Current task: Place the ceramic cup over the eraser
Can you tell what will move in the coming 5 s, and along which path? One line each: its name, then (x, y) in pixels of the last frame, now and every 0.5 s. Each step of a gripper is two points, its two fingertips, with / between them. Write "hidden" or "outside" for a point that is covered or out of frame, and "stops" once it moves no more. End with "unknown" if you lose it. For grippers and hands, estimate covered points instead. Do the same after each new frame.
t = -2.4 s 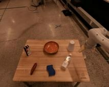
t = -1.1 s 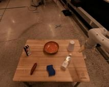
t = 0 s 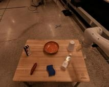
white cup: (71, 46) (71, 46) (71, 46) (71, 46) (71, 46) (71, 46) (71, 46) (71, 46) (70, 46) (67, 45) (66, 46)
robot's right gripper: (86, 49)/(75, 51) (82, 47)/(72, 49) (79, 45)/(69, 46) (77, 44)/(68, 45) (76, 43)/(67, 44) (75, 43)/(66, 44) (73, 44)/(68, 45) (71, 45)/(70, 46) (70, 43)/(68, 44) (67, 43)/(65, 44) (66, 44)/(65, 45)

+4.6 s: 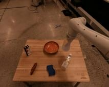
white cup: (66, 45) (66, 46) (62, 44) (54, 42) (45, 42) (37, 42) (32, 43) (29, 44) (26, 44) (25, 45) (29, 49)
robot's right gripper: (66, 44)/(65, 45) (66, 44)/(65, 45) (62, 42)/(61, 43) (54, 39)/(52, 40) (44, 40)/(43, 41) (36, 40)/(35, 42) (32, 41)/(31, 43) (28, 41)/(27, 43) (25, 42)/(25, 44) (23, 43)/(23, 44) (27, 45)/(25, 50)

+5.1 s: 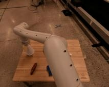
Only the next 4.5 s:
white cup: (29, 50) (30, 51) (30, 51) (30, 51) (30, 51) (30, 51) (30, 51) (30, 51) (33, 53) (38, 59)
black eraser with label: (29, 51) hidden hidden hidden hidden hidden hidden hidden hidden (35, 57)
robot's right gripper: (29, 46)/(26, 51) (29, 46)/(27, 52) (29, 46)/(27, 52) (29, 46)/(26, 52) (29, 46)/(26, 52) (29, 46)/(27, 52) (29, 47)/(27, 51) (30, 45)/(26, 53) (29, 45)/(26, 53) (26, 48)/(25, 51)

